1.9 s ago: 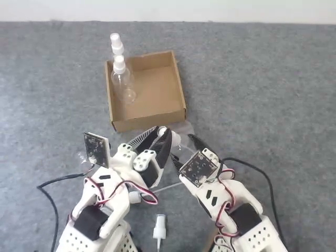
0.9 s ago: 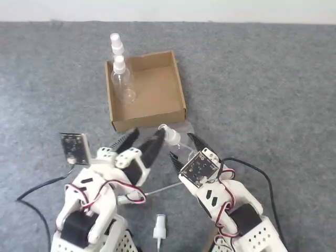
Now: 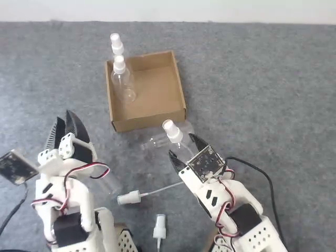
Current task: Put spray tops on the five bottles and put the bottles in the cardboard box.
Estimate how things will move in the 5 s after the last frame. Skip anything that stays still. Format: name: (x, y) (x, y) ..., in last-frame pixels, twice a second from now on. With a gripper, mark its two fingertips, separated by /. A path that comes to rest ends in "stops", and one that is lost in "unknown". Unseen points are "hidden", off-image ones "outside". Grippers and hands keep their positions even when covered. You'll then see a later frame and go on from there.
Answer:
clear bottle with spray top: (182, 146) (192, 133) (183, 102) (156, 85) (137, 83) (130, 92) (125, 99) (124, 104) (125, 106) (126, 105) (128, 103)
right gripper: (169, 150)/(188, 133) (177, 134)/(201, 119) (167, 103)/(195, 88) (140, 86)/(167, 72) (121, 84)/(146, 70) (116, 92)/(138, 78) (111, 101)/(131, 86) (111, 106)/(130, 92) (112, 108)/(130, 94) (114, 107)/(132, 93) (115, 107)/(136, 91)

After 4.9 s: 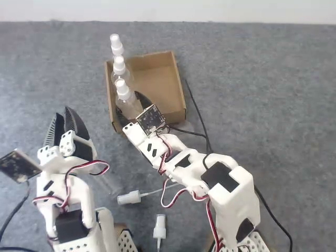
left gripper: (57, 112)/(66, 106) (57, 112)/(66, 106) (56, 111)/(65, 105) (56, 111)/(65, 105) (53, 112)/(63, 105) (47, 112)/(56, 106) stops
right gripper: (116, 107)/(135, 91) (112, 109)/(138, 90) (116, 114)/(142, 96) (119, 114)/(145, 94) (127, 111)/(155, 92) (143, 104)/(173, 86) (154, 119)/(183, 103) (153, 142)/(172, 117) (158, 152)/(166, 124) (164, 152)/(165, 126) (169, 152)/(167, 126)

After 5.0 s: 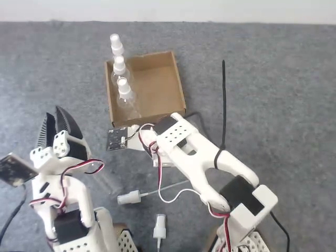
clear uncapped bottle: hidden hidden hidden (188, 149) (214, 144) (232, 151) (232, 151) (232, 154) (233, 157) (230, 156) hidden
right gripper: (169, 152)/(167, 126) (172, 149)/(167, 127) (174, 150)/(173, 131) (180, 163)/(200, 145) (200, 151)/(227, 145) (219, 157)/(245, 151) (221, 159)/(244, 149) (222, 163)/(245, 151) (222, 167)/(245, 155) (215, 162)/(240, 149) (202, 156)/(227, 139)

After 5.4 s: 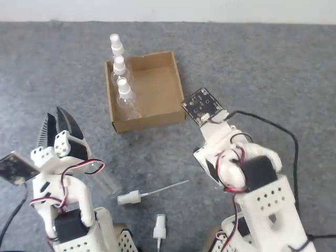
white spray top with tube: (144, 194) (144, 194) (144, 194) (144, 194) (144, 194) (144, 194) (144, 194) (144, 192) (145, 185) (146, 176) (144, 159)
left gripper: (48, 113)/(57, 106) (51, 118)/(62, 112) (71, 120)/(83, 117) (103, 132)/(115, 134) (120, 153)/(133, 160) (120, 177)/(129, 190) (125, 188)/(128, 204) (127, 190)/(130, 204) (130, 187)/(133, 198) (131, 180)/(135, 190) (129, 168)/(136, 177)
right gripper: (196, 149)/(223, 134) (209, 140)/(237, 130) (210, 137)/(238, 129) (210, 136)/(239, 128) (215, 134)/(243, 127) stops

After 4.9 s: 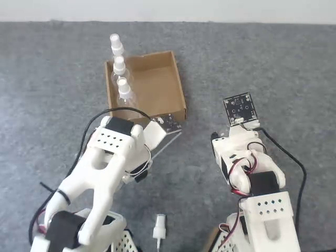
white spray top with tube: (147, 162) (130, 144) hidden hidden hidden (45, 157) stops
left gripper: (132, 171)/(139, 180) (114, 157)/(123, 164) (86, 154)/(96, 155) (58, 150)/(68, 146) (49, 155)/(58, 148) (52, 162)/(60, 154) (52, 165)/(61, 148) (47, 168)/(58, 142) (28, 168)/(44, 154) (26, 160)/(44, 159) (25, 153)/(44, 164)

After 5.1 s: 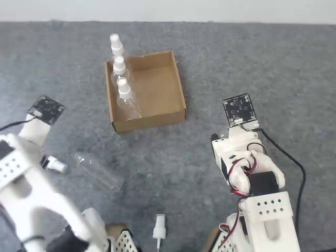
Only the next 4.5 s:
white spray top with tube: (45, 158) (45, 158) (45, 158) (45, 158) (44, 161) (44, 162) (42, 156) (39, 150) (34, 134) hidden
left gripper: (24, 151)/(44, 165) (33, 148)/(40, 169) (44, 151)/(49, 173) (50, 154)/(54, 174) (56, 156)/(59, 170) (56, 153)/(59, 163) (54, 144)/(60, 154) (49, 137)/(56, 147) (41, 122)/(51, 129) (45, 113)/(56, 117)

